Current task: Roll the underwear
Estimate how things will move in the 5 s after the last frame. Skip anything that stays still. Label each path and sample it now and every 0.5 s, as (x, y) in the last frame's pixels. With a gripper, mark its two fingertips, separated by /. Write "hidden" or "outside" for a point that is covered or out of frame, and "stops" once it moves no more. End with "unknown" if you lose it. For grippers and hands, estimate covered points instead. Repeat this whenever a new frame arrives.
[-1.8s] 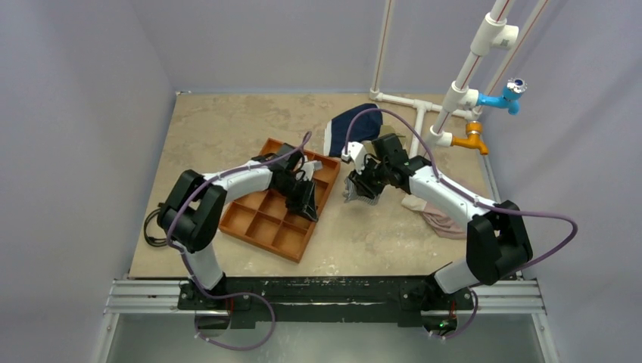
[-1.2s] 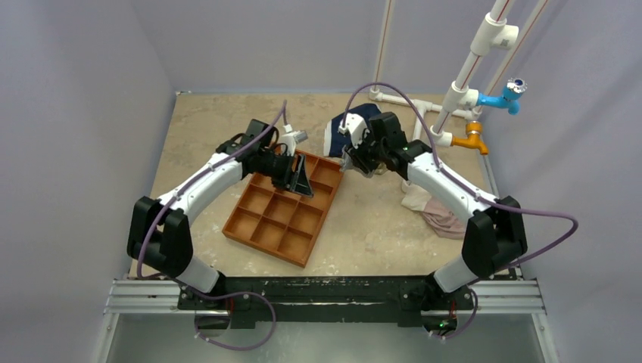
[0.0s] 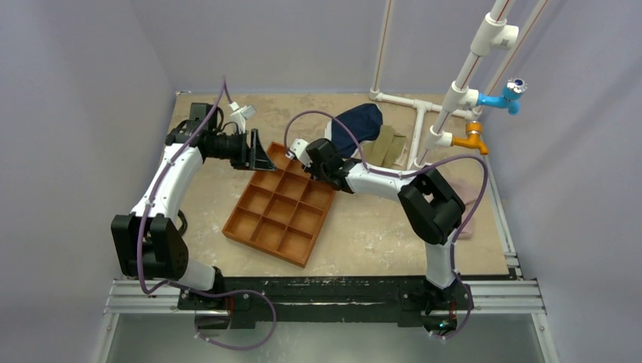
robot's right gripper: (323, 169)/(327, 163) (320, 173)/(323, 167) (317, 177)/(319, 171) (318, 179)/(320, 173) (321, 181)/(322, 176) (323, 184)/(324, 179) (324, 184)/(326, 179) (325, 183)/(327, 178) (325, 187)/(328, 175) (325, 185)/(330, 172) (330, 182)/(335, 169)

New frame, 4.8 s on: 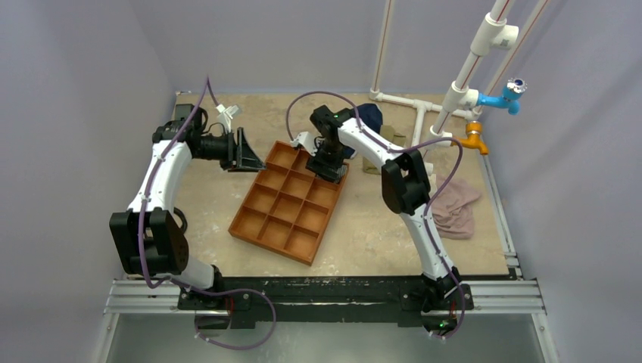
robot's left gripper: (259, 169)/(265, 167) (258, 169)/(264, 166) (258, 169)/(264, 166) (256, 168)/(262, 166) (255, 168)/(261, 165) (254, 168)/(259, 165) (252, 169)/(258, 166) (248, 169)/(254, 166) (243, 169)/(251, 167) stops
robot's right gripper: (329, 184)/(335, 171) (330, 180)/(336, 166) (327, 174)/(333, 160) (323, 167)/(328, 156) (322, 168)/(325, 163) (323, 169)/(325, 166) (323, 173)/(325, 170) (320, 177)/(325, 166) (322, 172)/(329, 160) (332, 176)/(337, 168) (335, 175)/(337, 172)

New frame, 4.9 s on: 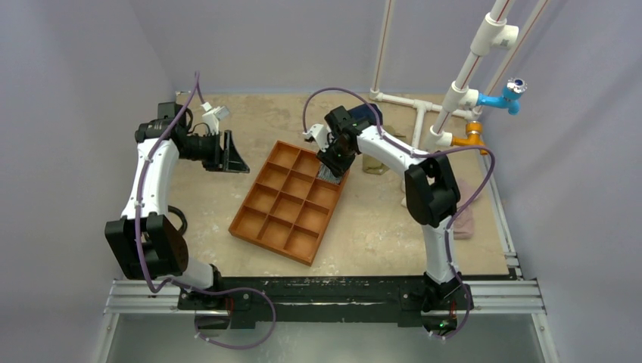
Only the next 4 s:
robot's left gripper: (240, 170)/(249, 169) (235, 171)/(245, 172) (226, 171)/(243, 173) (237, 166)/(254, 168) (245, 168)/(259, 170) (257, 172)/(268, 173) (257, 173)/(270, 175) (225, 154)/(244, 158) (210, 167)/(238, 177)
robot's right gripper: (334, 175)/(337, 171) (333, 179)/(337, 172) (330, 164)/(340, 148) (342, 173)/(357, 149) (349, 206)/(360, 182) (353, 201)/(366, 179) (355, 198)/(369, 176) (353, 180)/(371, 157) (364, 178)/(386, 157)

